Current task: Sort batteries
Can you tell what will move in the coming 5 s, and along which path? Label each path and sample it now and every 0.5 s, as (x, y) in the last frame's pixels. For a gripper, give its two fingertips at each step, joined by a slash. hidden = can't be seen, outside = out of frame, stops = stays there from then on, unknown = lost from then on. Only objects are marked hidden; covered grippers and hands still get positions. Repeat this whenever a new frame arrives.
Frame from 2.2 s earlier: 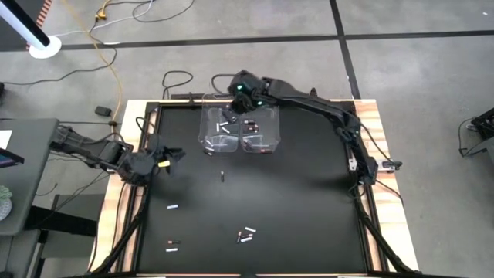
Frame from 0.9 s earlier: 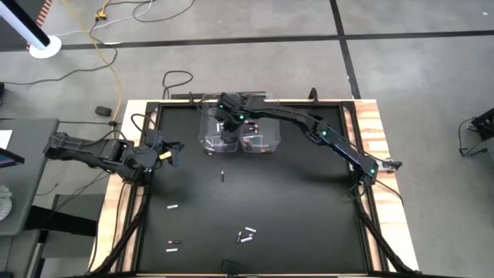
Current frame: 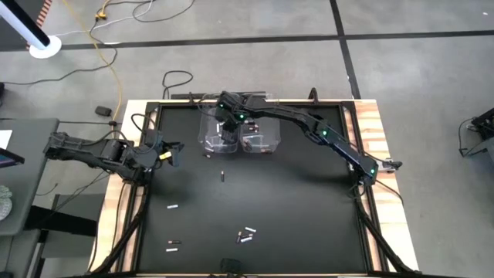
robot's left gripper: (181, 143)/(184, 145) (185, 145)/(190, 151) (199, 154)/(201, 162) (206, 163)/(207, 171) (208, 157)/(210, 164) (213, 158)/(215, 165) (211, 162)/(215, 168) (206, 164)/(212, 169) (200, 167)/(210, 173) (200, 164)/(210, 171) (199, 162)/(210, 169)
robot's right gripper: (222, 130)/(223, 127) (225, 110)/(227, 106) (265, 114)/(267, 111) (282, 156)/(285, 153) (289, 168)/(291, 166) (292, 164)/(294, 161) (292, 159)/(294, 156) stops

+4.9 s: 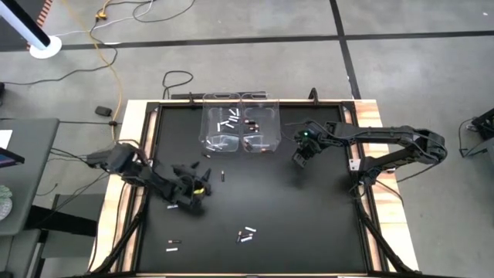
black and copper battery: (205, 155) (205, 155) (205, 155) (205, 155) (205, 154) (205, 154) (206, 157) (206, 153) (206, 145) (224, 131) (250, 122)
robot's left gripper: (199, 163)/(210, 170) (197, 156)/(209, 162) (196, 154)/(208, 159) (198, 153)/(209, 158) (199, 152)/(210, 157) (201, 154)/(209, 158) (205, 156)/(213, 160) (207, 158)/(215, 163) (209, 148)/(217, 155) (217, 105)/(225, 114) (256, 95)/(260, 105)

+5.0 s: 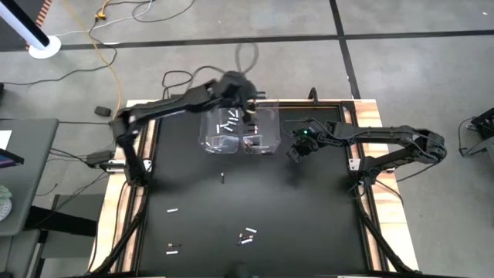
robot's left gripper: (256, 95)/(260, 105) (261, 121)/(261, 130) (260, 126)/(260, 134) (260, 124)/(260, 135) (257, 112)/(260, 123) (255, 98)/(261, 109) (230, 79)/(241, 90) (203, 129)/(215, 139) (198, 180)/(208, 187) (215, 202)/(227, 206) (218, 199)/(230, 204)
robot's right gripper: (285, 154)/(287, 152) (284, 156)/(287, 155) (284, 158)/(287, 156) (284, 158)/(287, 156) (284, 158)/(286, 156) (284, 159)/(286, 158) (284, 161)/(286, 159) (284, 161)/(286, 159) (284, 161)/(286, 160) (285, 166)/(286, 164) (287, 168)/(289, 165)

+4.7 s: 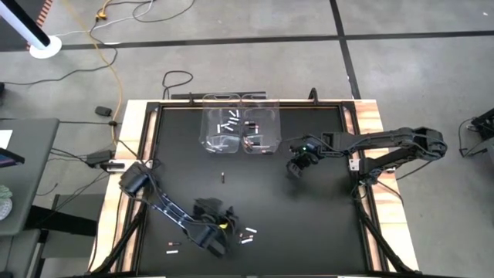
robot's left gripper: (220, 202)/(232, 207) (217, 195)/(229, 200) (217, 184)/(230, 187) (215, 174)/(228, 176) (219, 173)/(224, 174) (222, 177)/(223, 177) (221, 179)/(223, 180) (225, 169)/(227, 169) (244, 122)/(245, 123) (268, 110)/(268, 111) (267, 124)/(268, 125)
robot's right gripper: (285, 167)/(286, 164) (287, 168)/(289, 165) (287, 167)/(288, 165) (287, 167)/(288, 165) (287, 168)/(288, 166) (287, 176)/(288, 173) (290, 177)/(291, 174) (289, 177)/(290, 174) (284, 174)/(285, 171) (283, 168)/(285, 167) (283, 167)/(285, 167)

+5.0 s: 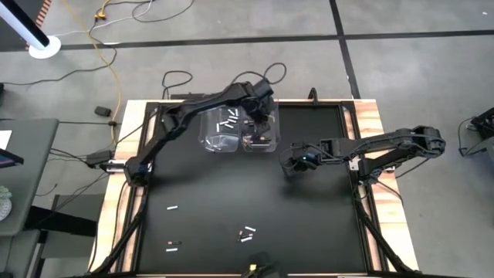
robot's left gripper: (267, 124)/(268, 125) (261, 125)/(262, 127) (260, 125)/(261, 129) (258, 120)/(261, 127) (255, 115)/(259, 124) (242, 183)/(246, 192) (233, 189)/(235, 200) (225, 195)/(227, 206) (215, 209)/(214, 220) (210, 217)/(206, 228) (210, 218)/(206, 229)
robot's right gripper: (283, 167)/(285, 167) (283, 166)/(285, 165) (282, 166)/(285, 165) (283, 175)/(286, 173) (293, 195)/(295, 193) (287, 201)/(288, 197) (287, 199)/(288, 196) (274, 222)/(274, 220) (262, 232)/(263, 231) (252, 228)/(253, 225) (246, 232)/(248, 223)

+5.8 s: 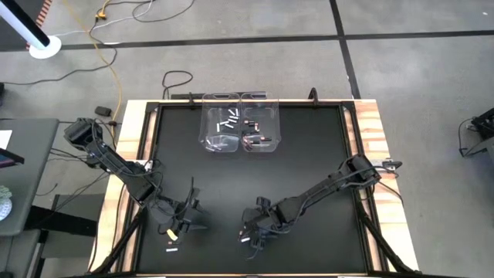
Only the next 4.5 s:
robot's left gripper: (210, 218)/(206, 229) (210, 218)/(206, 229) (210, 218)/(206, 229) (210, 218)/(206, 229) (212, 213)/(208, 224) (216, 200)/(214, 211) (220, 197)/(217, 207) (220, 198)/(216, 208) (217, 203)/(213, 214) (216, 207)/(211, 218)
robot's right gripper: (247, 231)/(248, 223) (244, 232)/(246, 225) (247, 234)/(248, 227) (249, 230)/(250, 226) (252, 226)/(252, 225) (255, 214)/(255, 214) (254, 204)/(254, 204) (273, 235)/(273, 234) (272, 259)/(273, 257) (262, 254)/(265, 248)

